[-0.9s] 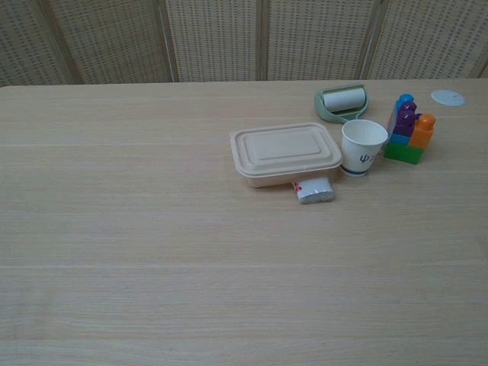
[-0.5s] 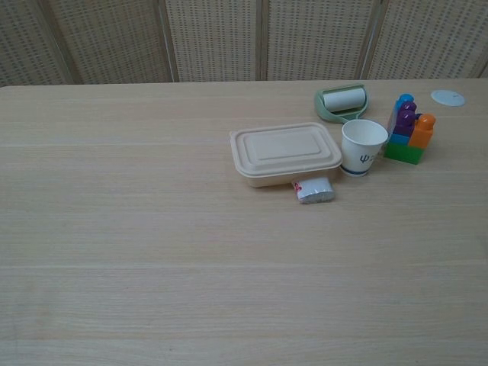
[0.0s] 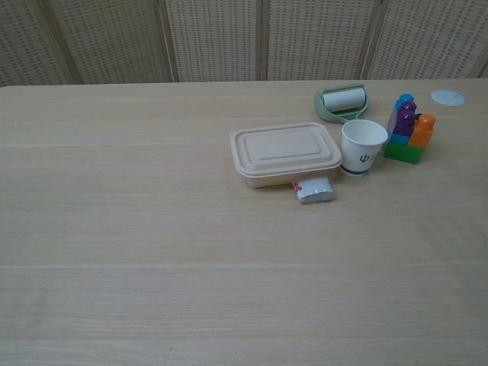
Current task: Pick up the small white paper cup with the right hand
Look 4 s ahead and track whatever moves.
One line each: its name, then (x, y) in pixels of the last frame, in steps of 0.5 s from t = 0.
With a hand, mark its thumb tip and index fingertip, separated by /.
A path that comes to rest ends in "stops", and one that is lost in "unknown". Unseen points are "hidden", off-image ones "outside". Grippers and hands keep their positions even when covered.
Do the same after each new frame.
small white paper cup: (362, 147) (362, 147) (362, 147) (362, 147) (362, 147) (365, 148) (371, 137) (373, 81) (372, 24)
right robot hand: outside outside (357, 161)/(319, 88) (356, 159)/(328, 97) (363, 168)/(337, 111) (368, 166)/(348, 121) (371, 152)/(359, 111) (377, 96)/(367, 55) (380, 36)/(374, 0)

